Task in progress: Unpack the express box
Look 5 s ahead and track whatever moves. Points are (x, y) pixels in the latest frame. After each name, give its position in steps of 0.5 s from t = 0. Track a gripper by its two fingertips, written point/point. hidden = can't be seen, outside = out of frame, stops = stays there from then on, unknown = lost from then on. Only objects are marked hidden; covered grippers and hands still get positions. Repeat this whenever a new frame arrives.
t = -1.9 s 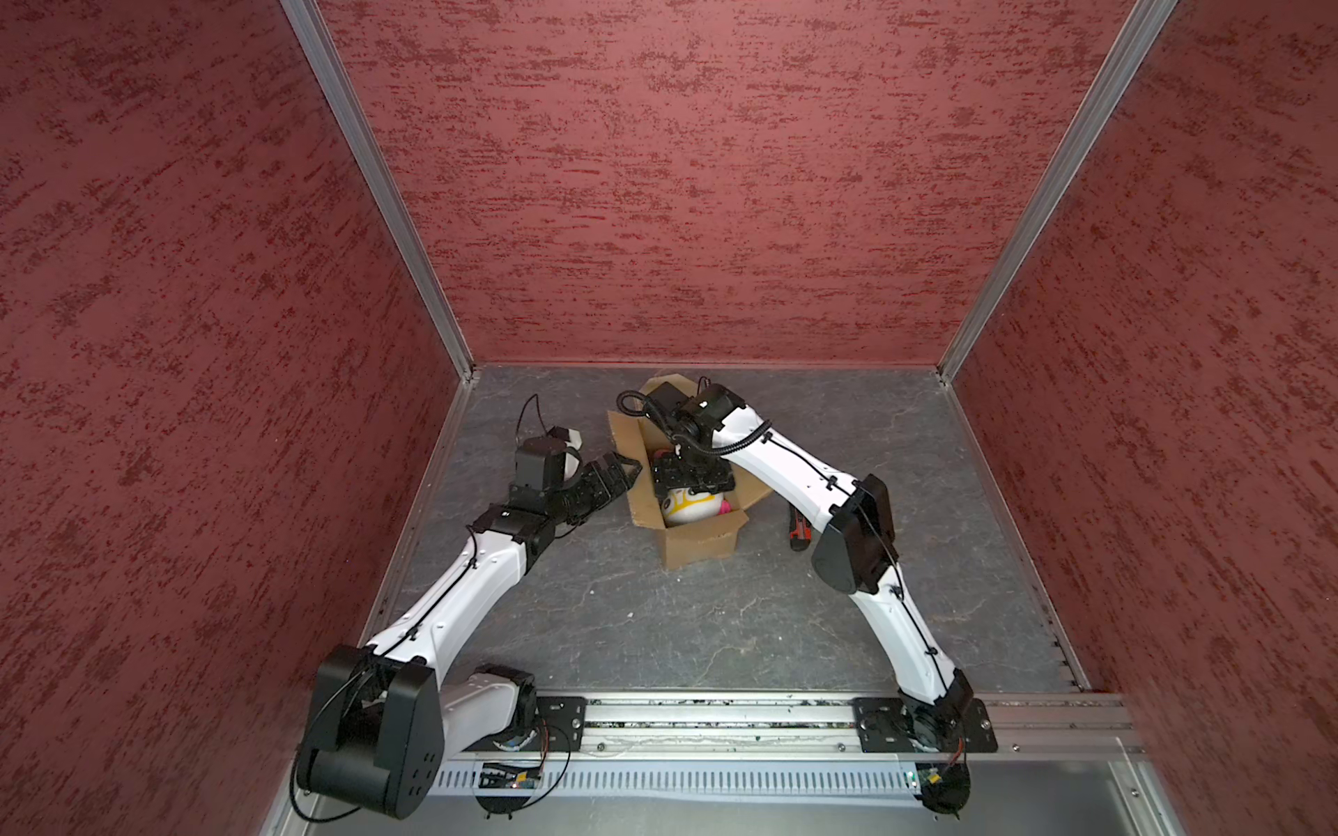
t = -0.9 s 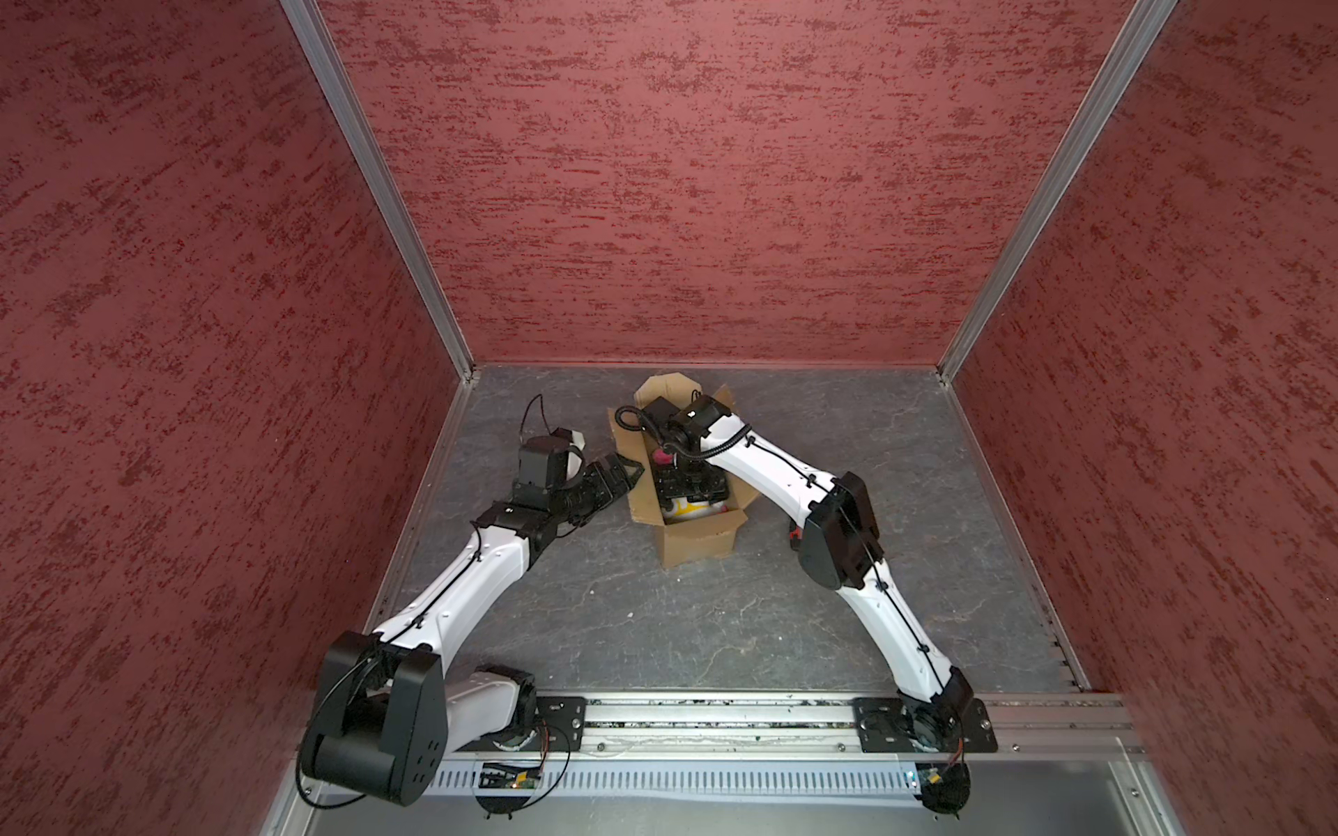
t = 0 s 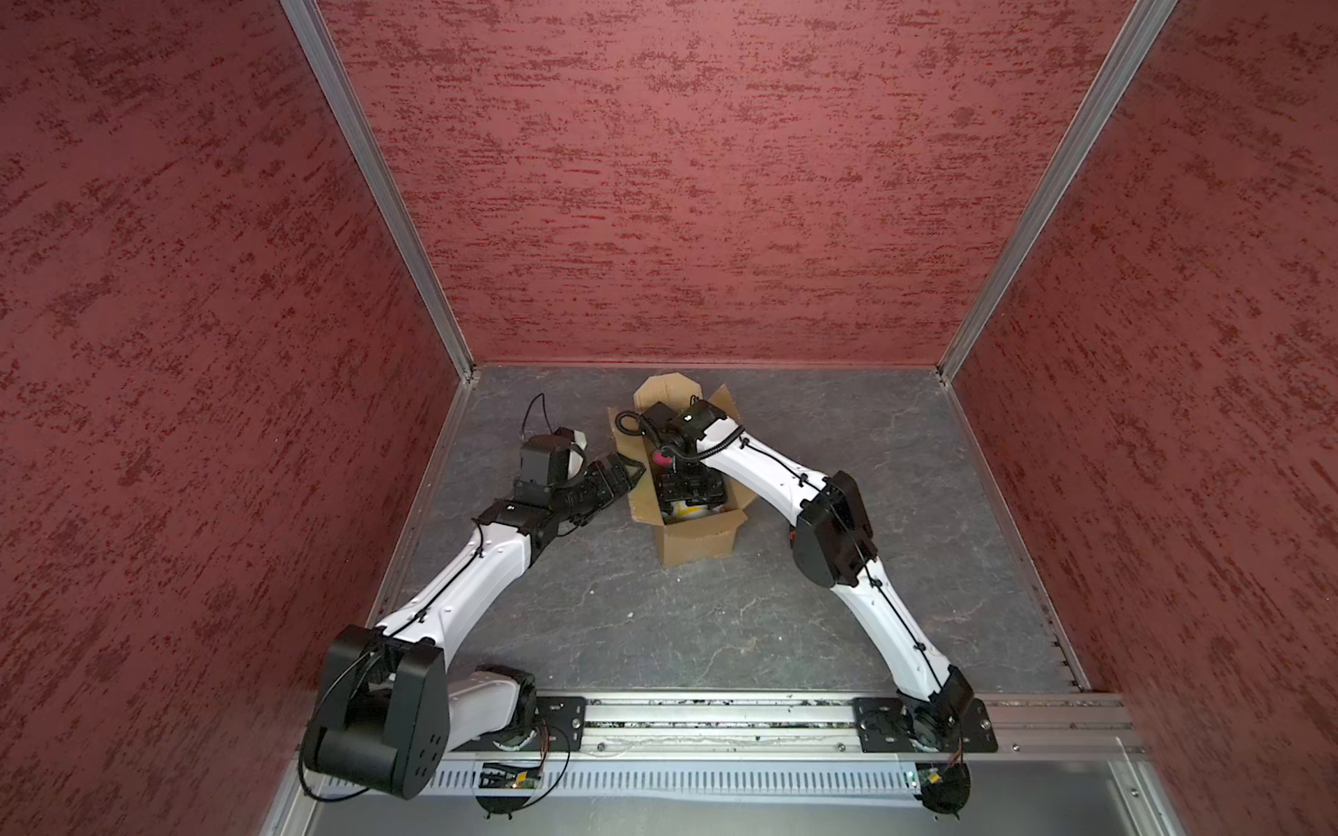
pink and white plush toy: (690, 485) (690, 485) (690, 485) (690, 485) (690, 485) (689, 481) (688, 476) (688, 470) (688, 461) (690, 449) (691, 437)
robot's right gripper: (673, 509)/(709, 505) (673, 512)/(706, 509) (680, 511)/(693, 510) (681, 507)/(692, 506) (683, 502)/(691, 501) (684, 495)/(692, 495) (686, 484)/(693, 483) (686, 477)/(692, 477) (688, 467)/(694, 467) (692, 454)/(698, 454) (694, 444)/(700, 443)

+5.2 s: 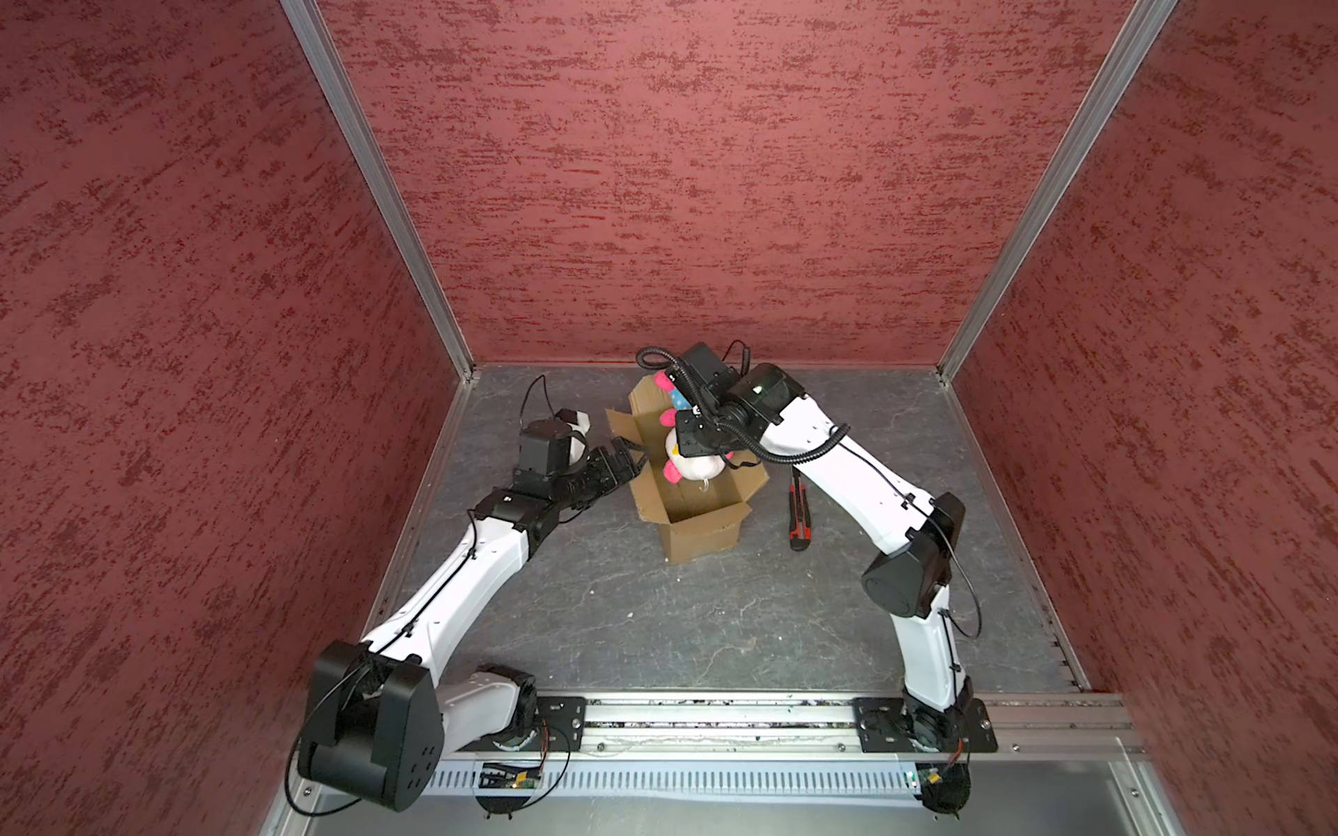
pink and white plush toy: (692, 433) (705, 410) (755, 399) (835, 404) (862, 424) (855, 435) (853, 445) stops
robot's right gripper: (694, 440)/(700, 439) (706, 417)/(712, 417) (756, 410)/(763, 410) (846, 416)/(853, 418) (863, 434)/(868, 436) (854, 442)/(859, 444) (854, 453)/(859, 455) (851, 455)/(858, 457) (846, 455)/(858, 459) stops

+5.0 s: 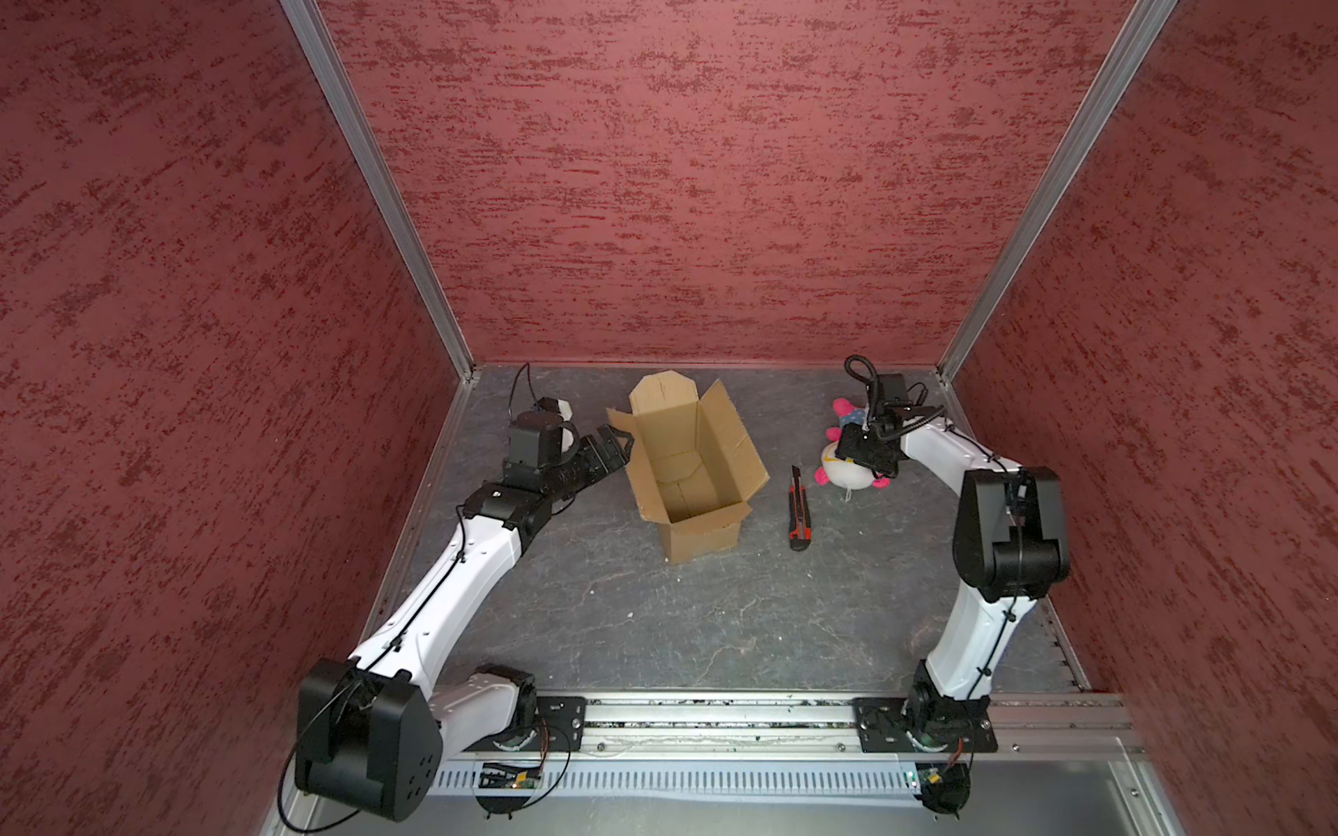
robot's left gripper: (593, 463)/(631, 438) (591, 461)/(630, 437) (590, 465)/(628, 441) (575, 470)/(613, 445) (534, 477)/(571, 446) (512, 479)/(553, 450) (498, 469)/(545, 448) (498, 483)/(548, 469) (504, 472)/(551, 461) (525, 468)/(573, 465) (525, 466)/(573, 463)
robot's right gripper: (840, 451)/(867, 460) (840, 449)/(873, 460) (844, 446)/(880, 458) (848, 449)/(887, 462) (857, 460)/(905, 478) (864, 455)/(912, 474) (866, 453)/(916, 468) (862, 451)/(914, 463) (860, 455)/(911, 466) (860, 466)/(911, 478) (869, 472)/(923, 484)

